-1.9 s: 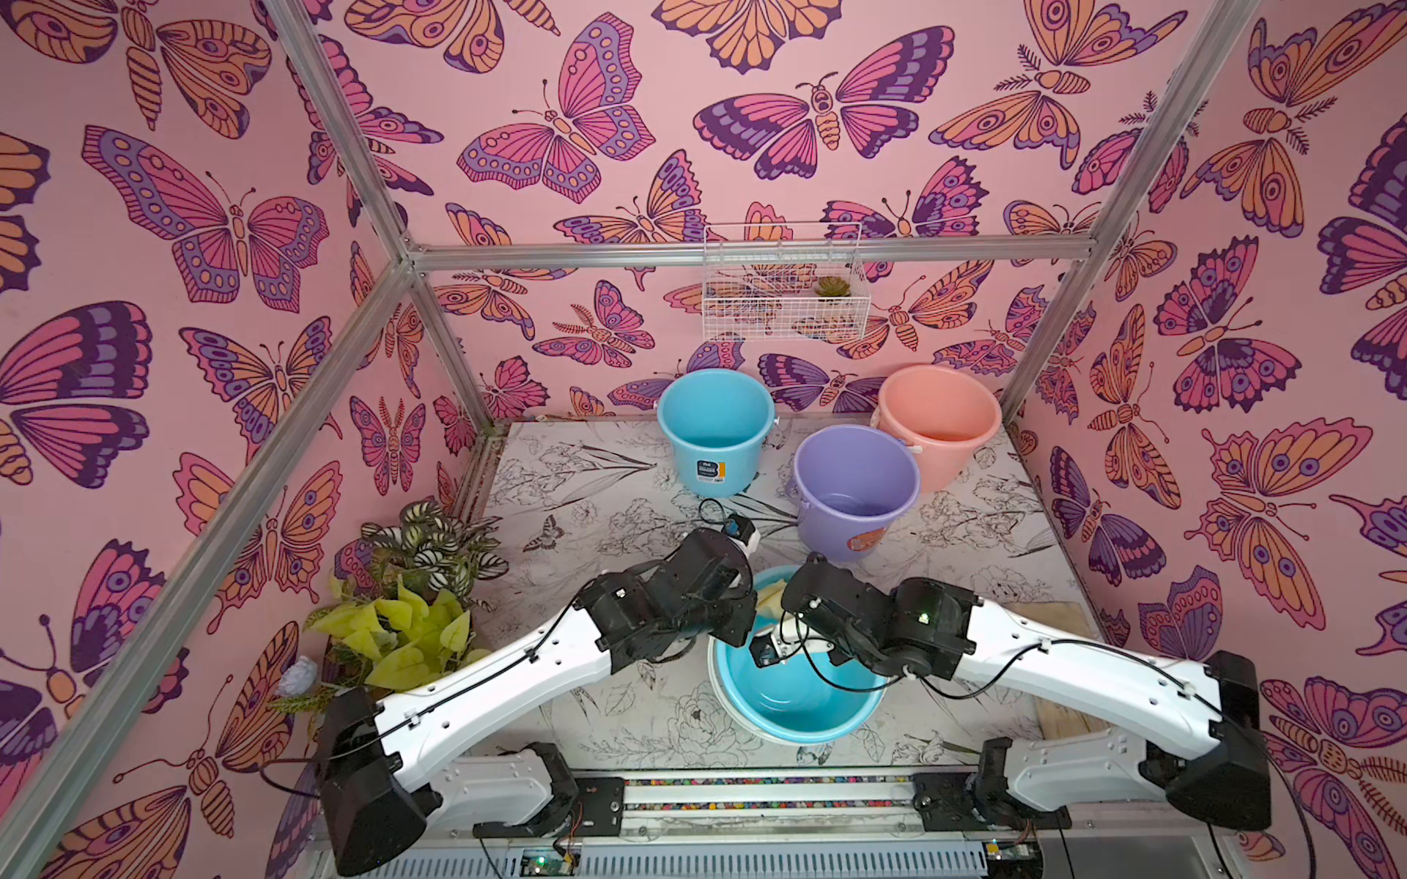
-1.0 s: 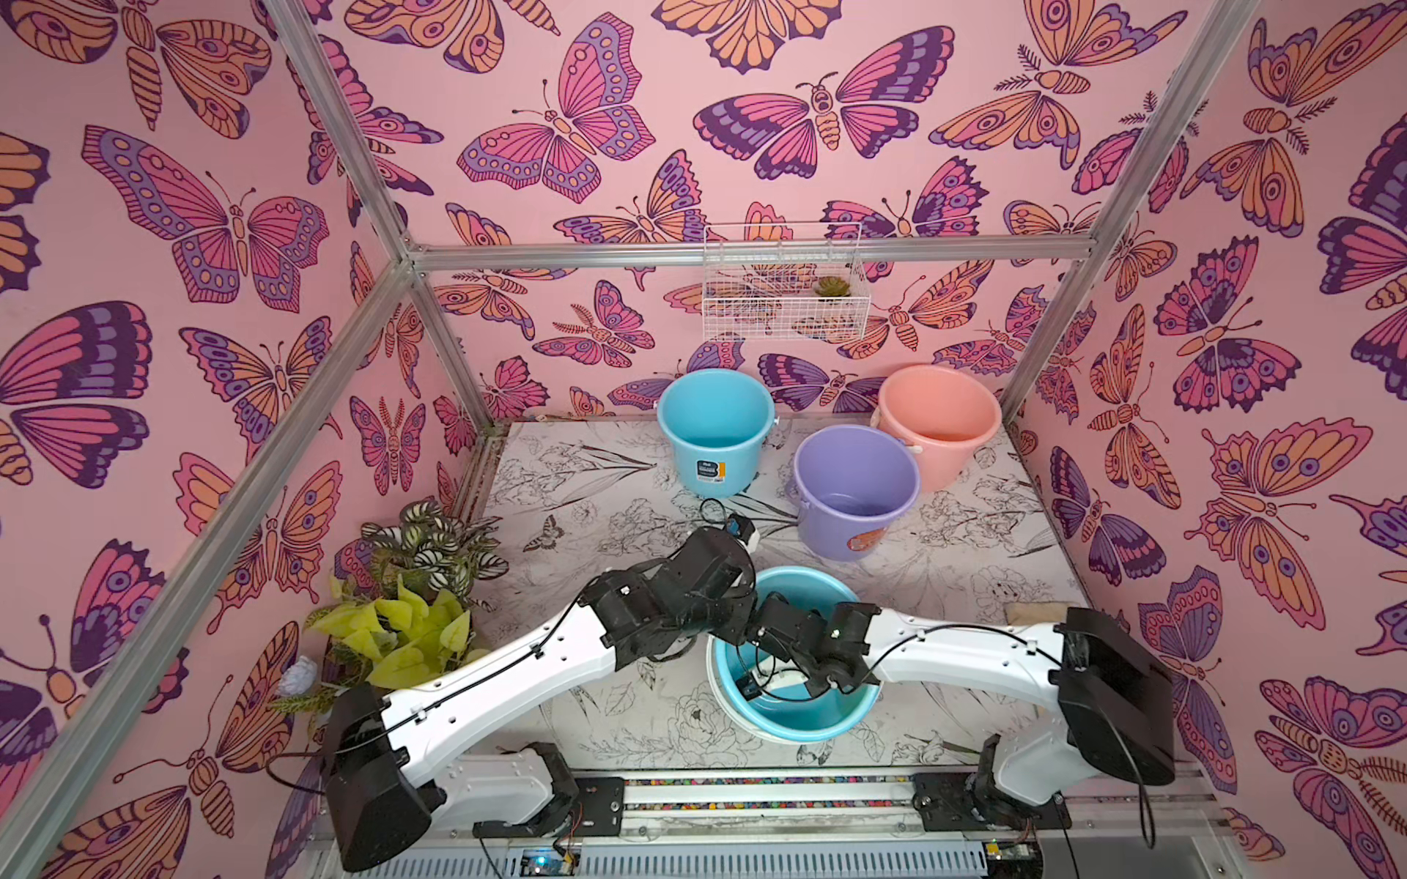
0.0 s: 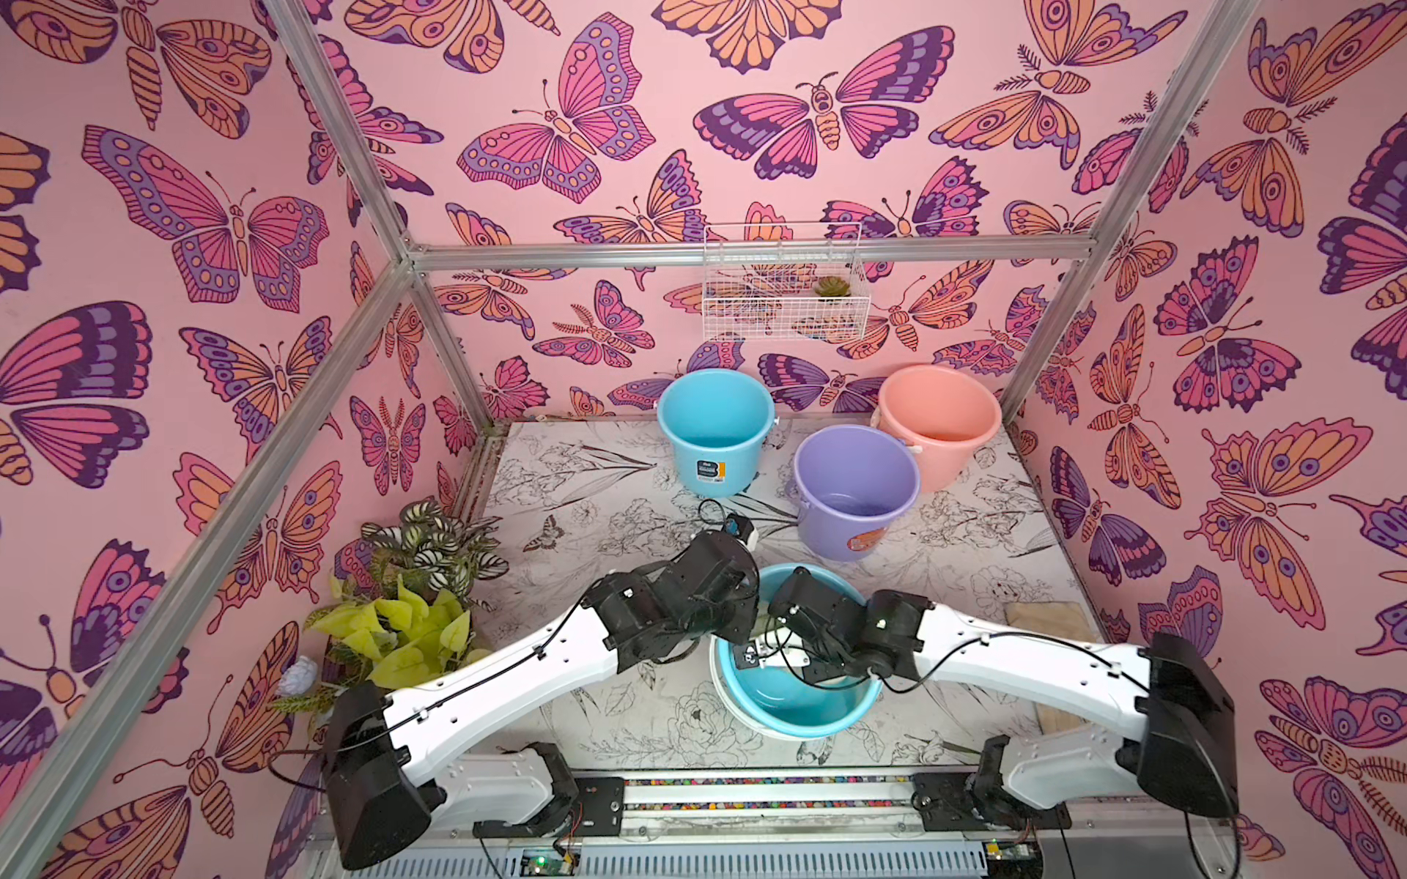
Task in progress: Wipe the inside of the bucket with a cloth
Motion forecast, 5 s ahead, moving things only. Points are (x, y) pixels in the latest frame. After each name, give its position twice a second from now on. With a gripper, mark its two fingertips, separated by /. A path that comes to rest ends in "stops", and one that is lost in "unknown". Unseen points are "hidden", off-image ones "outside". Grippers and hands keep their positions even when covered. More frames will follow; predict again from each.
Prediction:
yellow cloth: (776, 635) (811, 629) (812, 633) (834, 668) (823, 687) hidden (811, 688) (806, 680) (783, 679) (772, 685) (760, 678)
robot's right gripper: (790, 641)/(789, 638) (817, 625)/(817, 622) (816, 618)/(818, 615) (833, 645)/(835, 642) (817, 679)/(819, 677) (796, 696)/(799, 694) (793, 694)/(795, 693) (807, 654)/(809, 652) (774, 679)/(777, 679) (753, 706)/(755, 706) (753, 710)/(755, 710)

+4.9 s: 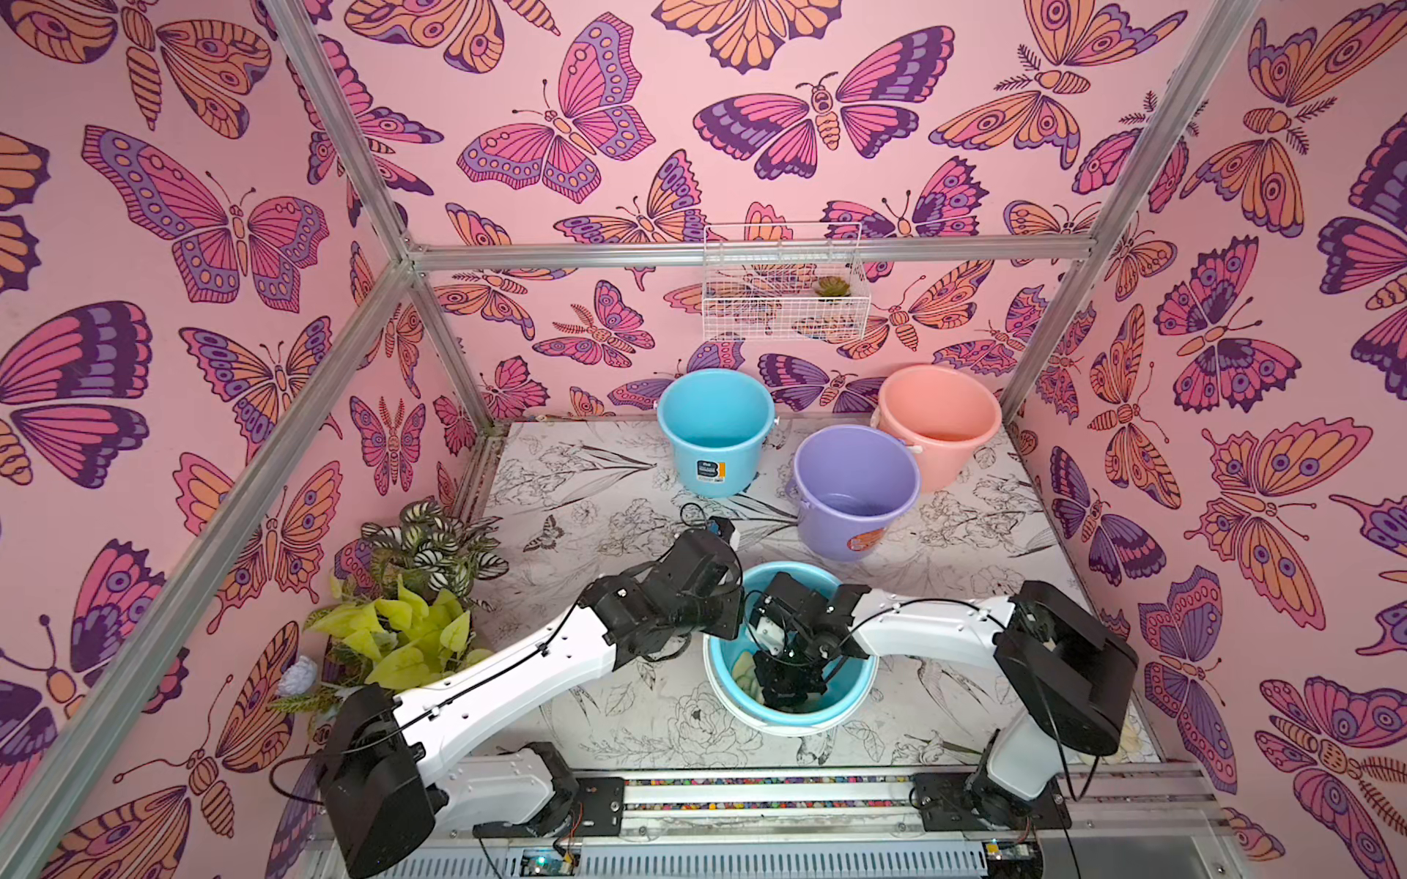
yellow cloth: (759, 679) (768, 671) (757, 660) (752, 642) (752, 632) (773, 625) (792, 619) (789, 613) (785, 608) (799, 610) (836, 622)
blue bucket with white handle: (789, 648) (795, 648) (790, 639) (784, 624) (783, 616) (800, 635) (808, 649) (809, 661) stops
robot's left gripper: (736, 601)/(741, 602) (743, 600)/(748, 601) (743, 599)/(748, 601) (731, 584)/(736, 585) (729, 581)/(733, 582) (749, 588)/(754, 589) (761, 603)/(766, 604) stops
robot's right gripper: (752, 711)/(754, 711) (762, 683)/(764, 683) (735, 645)/(737, 646) (727, 642)/(729, 642) (729, 649)/(731, 649) (762, 617)/(764, 617) (808, 605)/(809, 601) (786, 597)/(786, 594) (780, 608)/(780, 605) (787, 609)/(786, 606) (828, 603)/(827, 600)

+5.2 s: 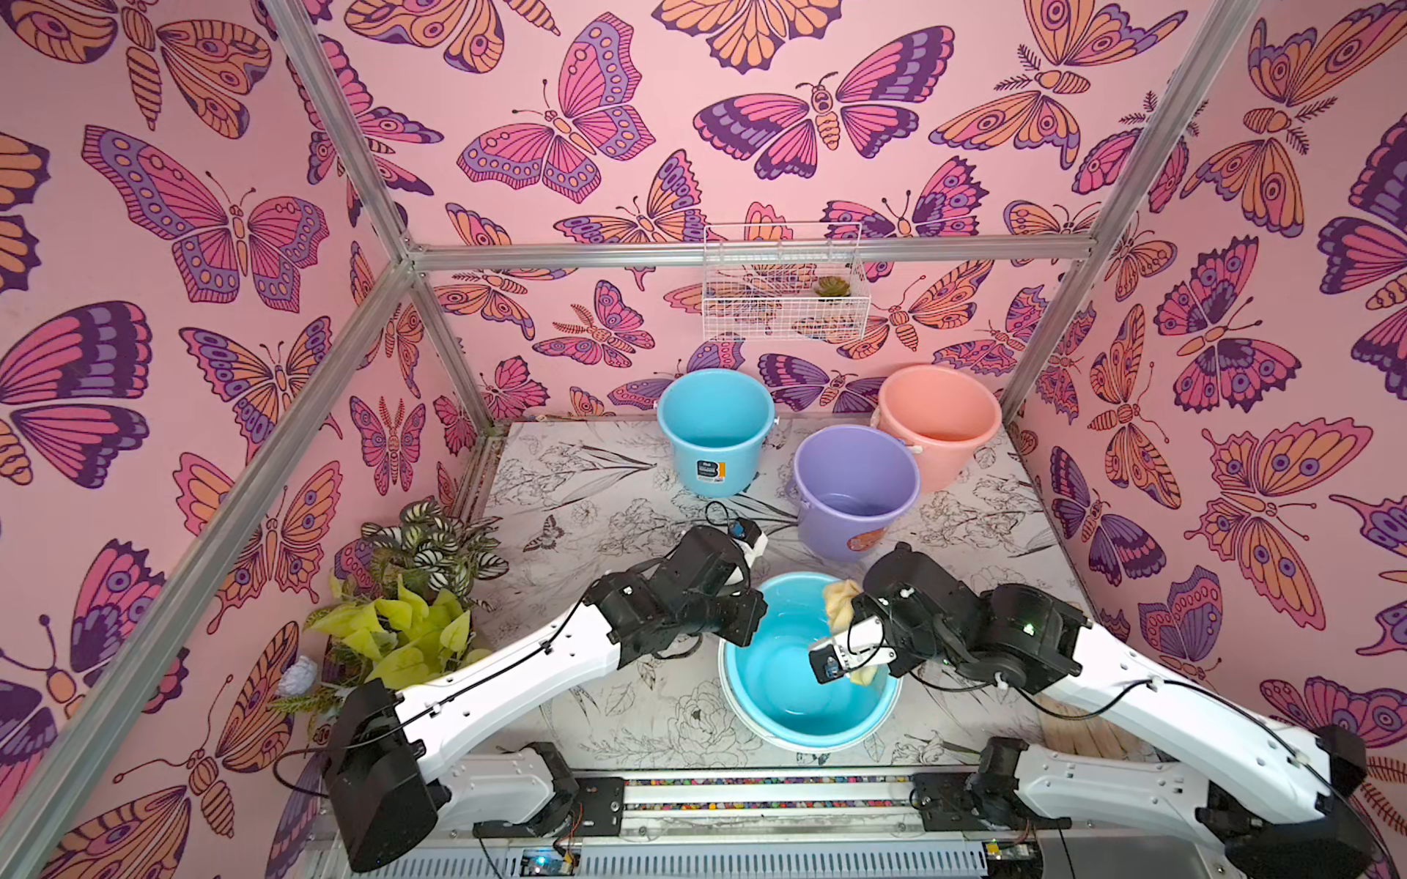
yellow cloth: (851, 626) (857, 692) (785, 699) (773, 650) (802, 601) (839, 628) (860, 694) (787, 682) (761, 657) (796, 647) (826, 648)
robot's right gripper: (852, 620)/(851, 617) (854, 688)/(853, 684) (770, 698)/(769, 694) (754, 633)/(754, 629) (797, 585)/(797, 582) (846, 612)/(845, 608) (855, 682)/(854, 678) (765, 687)/(764, 684) (742, 638)/(742, 635) (771, 585)/(771, 582) (826, 585)/(826, 582)

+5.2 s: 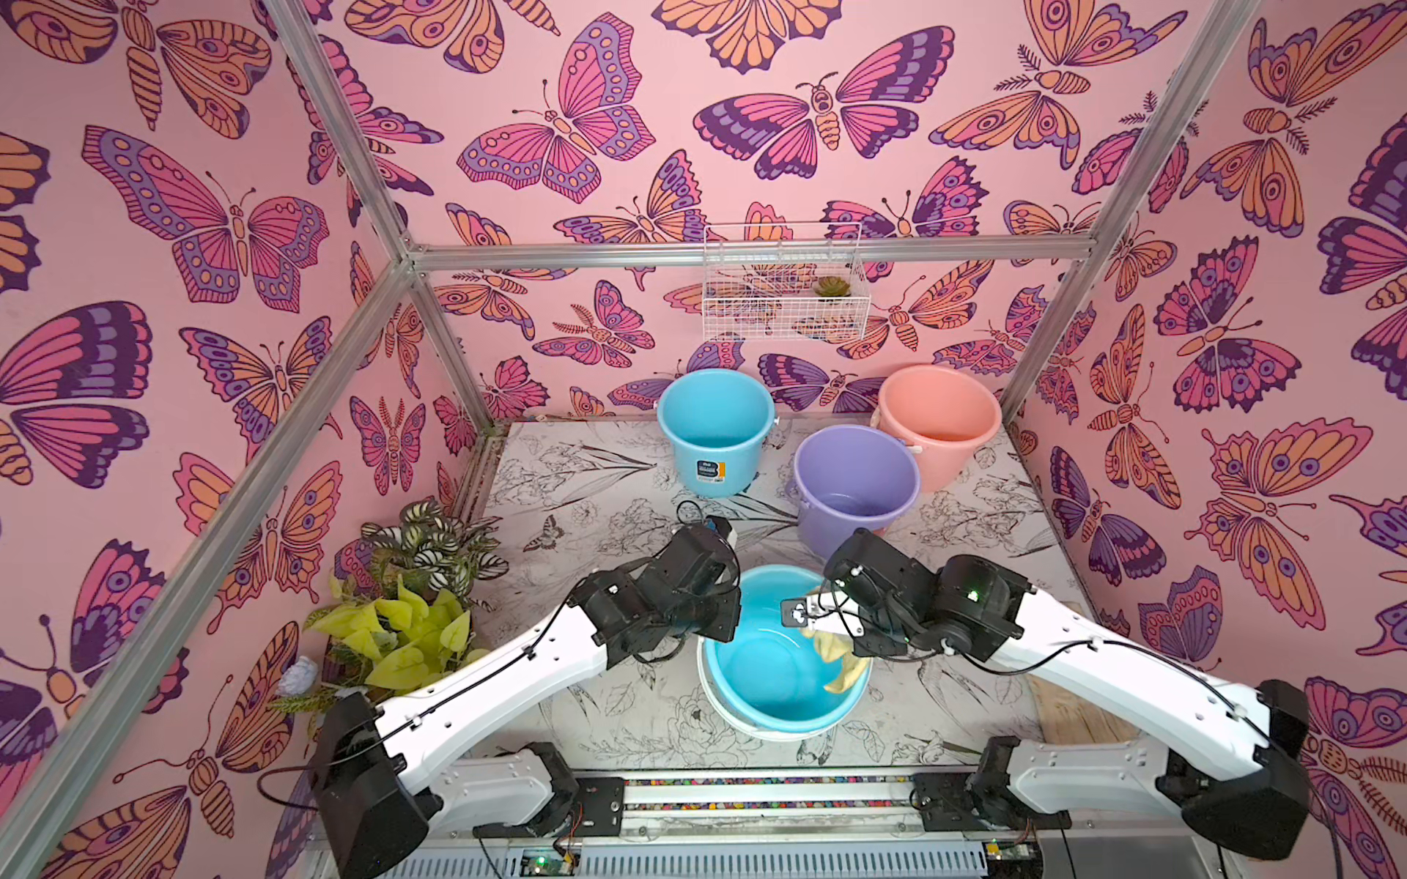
yellow cloth: (838, 648) (753, 654) (736, 570) (809, 528) (860, 523) (874, 525) (862, 528) (844, 534) (834, 545) (838, 549) (826, 538)
blue bucket with white handle: (785, 653) (761, 636) (693, 582) (626, 506) (585, 458) (578, 442) stops
robot's left gripper: (730, 603)/(735, 604) (707, 597)/(712, 597) (639, 568)/(643, 566) (562, 514)/(565, 510) (528, 465)/(531, 462) (528, 455)/(536, 445) (524, 448)/(542, 426) (665, 437)/(702, 428) (783, 508)/(820, 533) (822, 553)/(836, 571) (817, 550)/(817, 551)
robot's right gripper: (843, 613)/(843, 609) (763, 675)/(764, 672) (730, 557)/(732, 554) (822, 525)/(825, 523) (883, 517)/(887, 516) (889, 522)/(893, 520) (885, 517)/(887, 515) (848, 526)/(850, 525) (833, 537)/(835, 535) (831, 545)/(832, 542) (848, 511)/(857, 501)

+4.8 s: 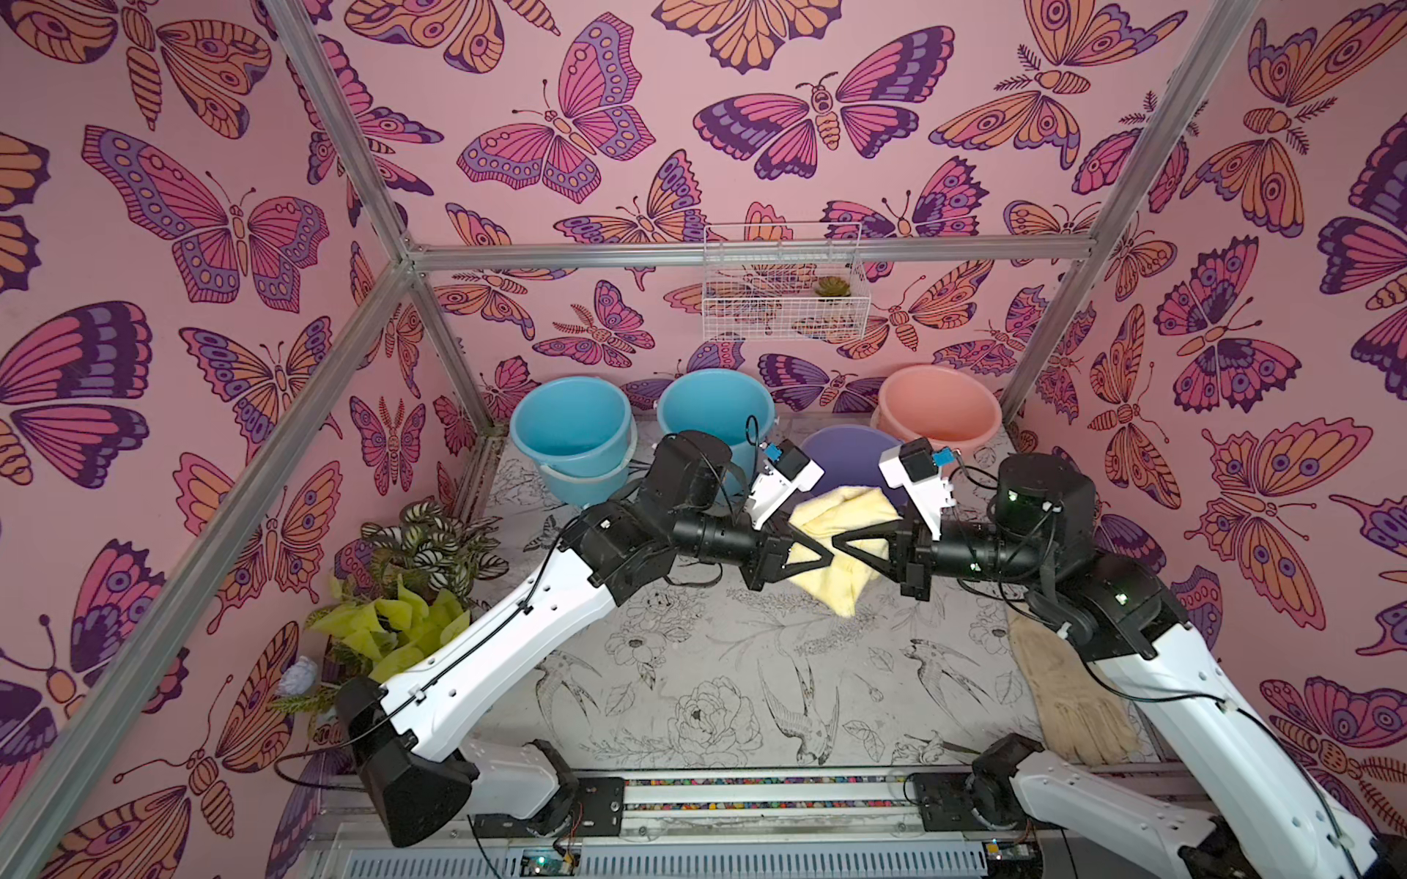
yellow cloth: (840, 545) (805, 527) (789, 525) (785, 525) (781, 525) (774, 523) (756, 516) (653, 490) (596, 501) (607, 508) (619, 509)
pink bucket: (934, 426) (934, 426) (934, 426) (949, 435) (963, 444) (979, 453) (996, 461) (835, 519) (747, 565) (802, 541) (783, 540)
purple bucket: (853, 490) (853, 490) (853, 490) (851, 494) (850, 498) (848, 501) (846, 501) hidden (846, 501) (873, 477) (884, 472)
robot's left gripper: (830, 558)/(830, 558) (796, 548)/(796, 549) (782, 547)/(783, 547) (779, 550)/(779, 550) (776, 548)/(776, 548) (772, 549)/(772, 549) (750, 537)/(750, 538) (655, 512)/(655, 512) (599, 523)/(599, 523) (609, 527)/(610, 527) (617, 528)/(617, 528)
robot's right gripper: (833, 538)/(834, 535) (909, 455)/(928, 457) (991, 430)/(1016, 450) (979, 426)/(996, 441) (996, 442)/(1000, 447) (1048, 458)/(1053, 464) (1068, 476)/(1074, 482) (900, 508)/(906, 511) (803, 543)/(810, 545) (862, 533)/(868, 536) (827, 536)/(833, 539)

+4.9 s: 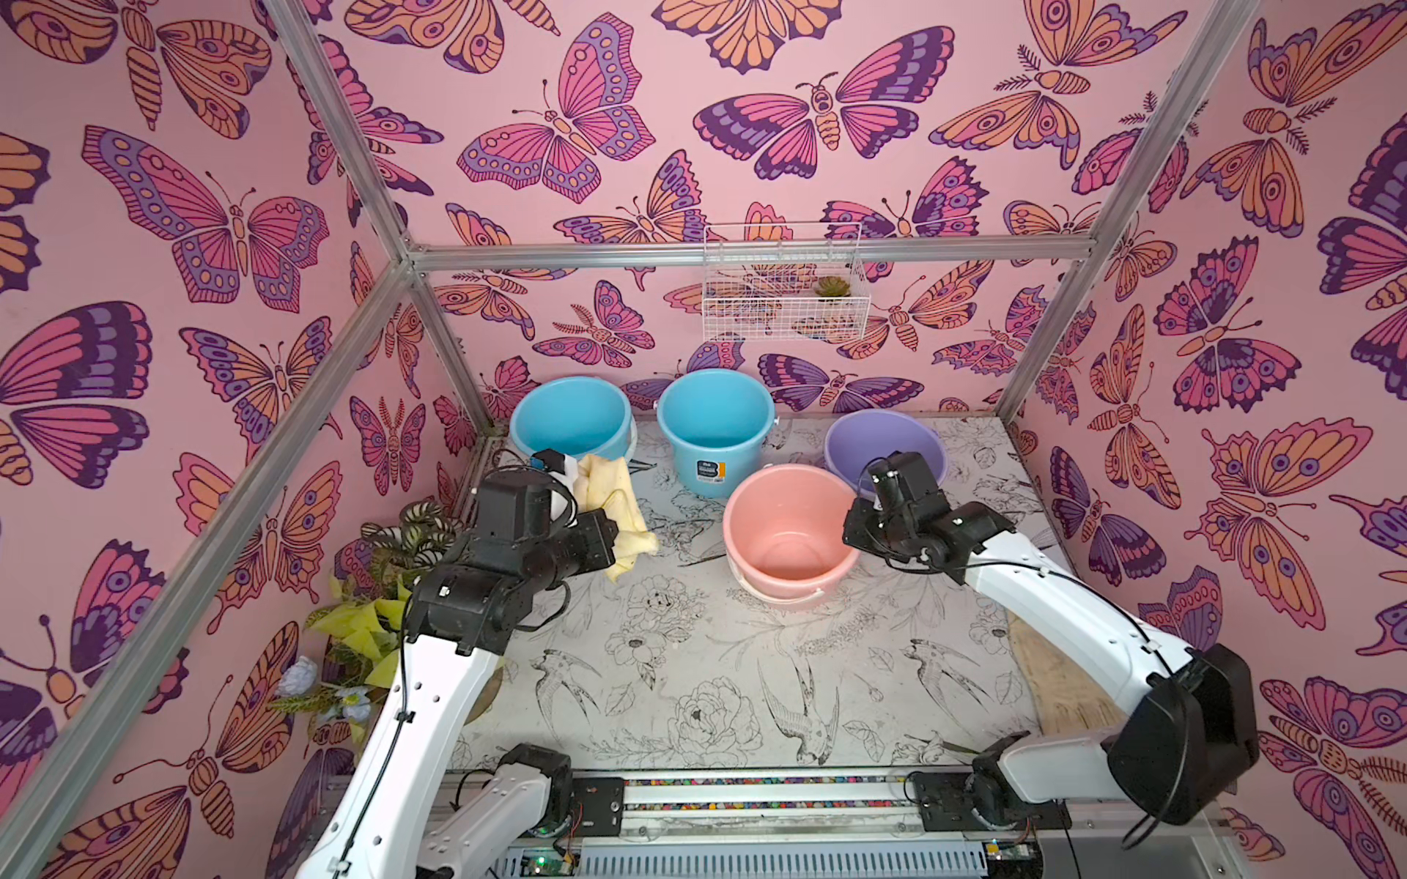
yellow cloth: (613, 510) (634, 508) (672, 500) (749, 499) (785, 497) (783, 499) (796, 506) (803, 508) (807, 510) (804, 517) (773, 553)
pink bucket: (791, 534) (761, 558) (747, 569) (747, 569) (747, 569) (747, 569) (747, 569) (747, 569) (748, 571) (754, 584) (767, 594)
robot's left gripper: (614, 527)/(614, 527) (629, 526)/(630, 526) (675, 520)/(675, 520) (753, 521)/(754, 522) (787, 521)/(787, 521) (773, 515)/(784, 521) (676, 530)/(699, 529) (663, 575)/(696, 568) (682, 581)/(695, 578) (689, 580)/(694, 579) (704, 578)/(709, 578)
robot's right gripper: (846, 527)/(852, 529) (800, 553)/(810, 557) (810, 527)/(841, 539) (784, 483)/(806, 483) (777, 493)/(782, 488) (779, 485)/(779, 485) (794, 492)/(795, 492) (796, 496)/(798, 495) (801, 496)/(803, 496) (793, 503)/(795, 502) (758, 545)/(760, 544)

